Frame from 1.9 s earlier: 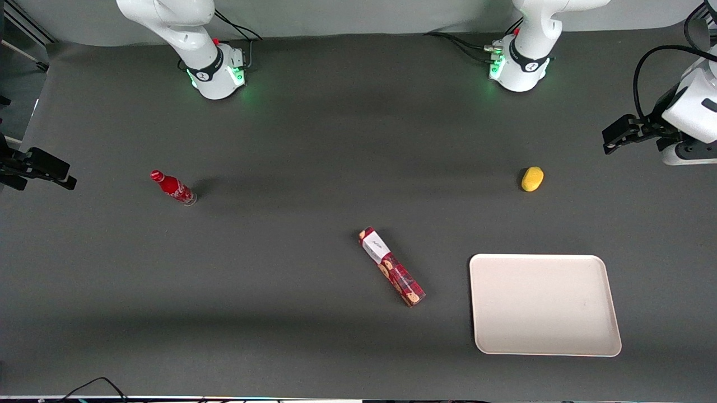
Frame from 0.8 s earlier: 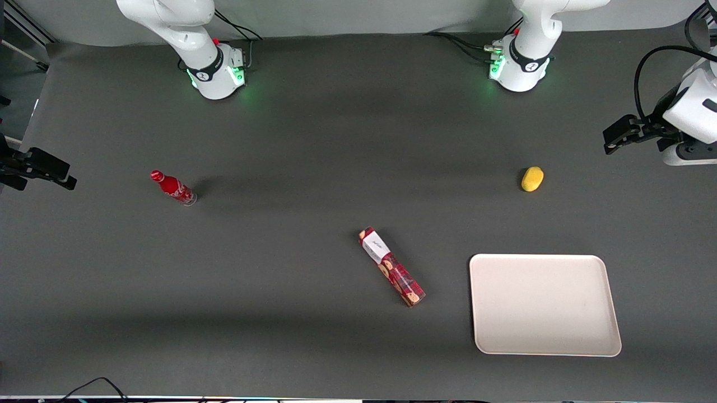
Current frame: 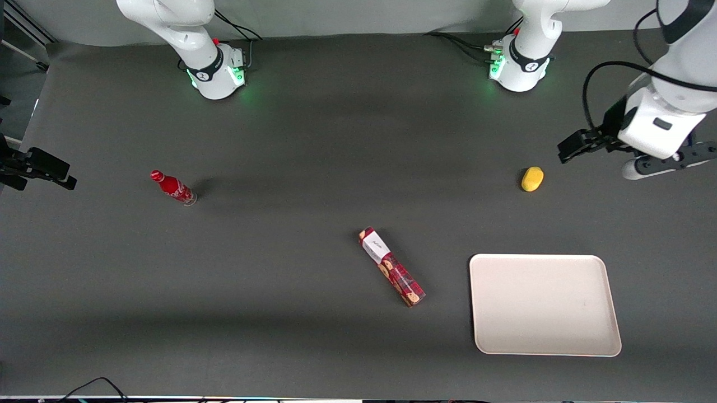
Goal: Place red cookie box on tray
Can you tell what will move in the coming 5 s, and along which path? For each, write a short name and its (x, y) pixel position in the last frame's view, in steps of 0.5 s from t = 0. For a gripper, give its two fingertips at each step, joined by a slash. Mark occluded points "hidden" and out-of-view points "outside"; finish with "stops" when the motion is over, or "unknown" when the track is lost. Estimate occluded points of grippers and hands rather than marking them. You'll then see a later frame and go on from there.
red cookie box: (392, 266) (392, 266) (392, 266) (392, 266) (392, 266) (392, 266) (392, 266) (393, 266) (409, 264) (440, 259) (475, 250)
gripper: (562, 159)/(604, 149) (506, 174)/(540, 153) (435, 209)/(461, 182) (397, 239)/(420, 213) (383, 258)/(406, 236) (386, 269)/(408, 247) (381, 269)/(402, 249) (383, 266)/(395, 255) (389, 269)/(393, 265) (422, 270)/(425, 268) (467, 244)/(471, 243)

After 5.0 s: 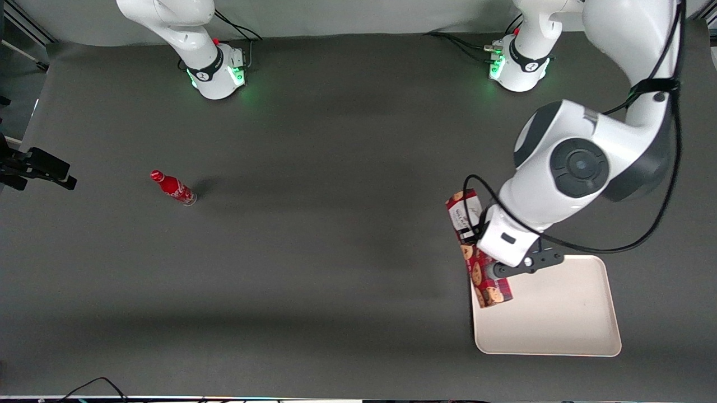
red cookie box: (479, 247) (554, 258) (632, 281) (610, 298) (602, 302) (599, 303) (594, 300) stops
gripper: (472, 242)/(476, 241) (557, 252)/(562, 251) (630, 274)/(634, 274) (598, 292)/(602, 292) (597, 295)/(600, 295) (593, 296)/(596, 296) (588, 293)/(593, 293) (582, 293)/(609, 291) (581, 294)/(614, 293) (585, 276)/(621, 273) (565, 221)/(604, 218)

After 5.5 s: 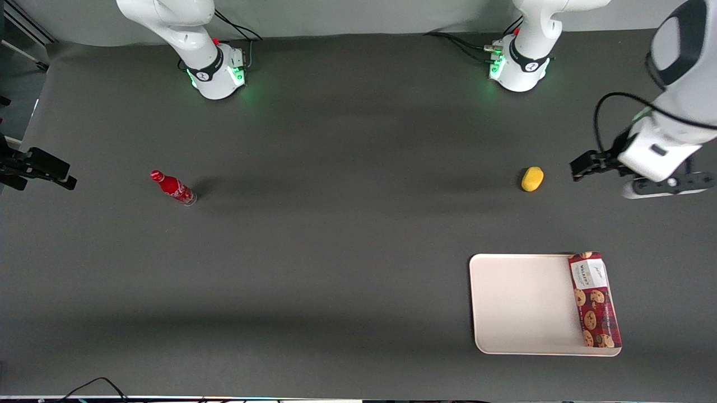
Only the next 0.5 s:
gripper: (573, 178)/(615, 173) (610, 161)/(658, 157)

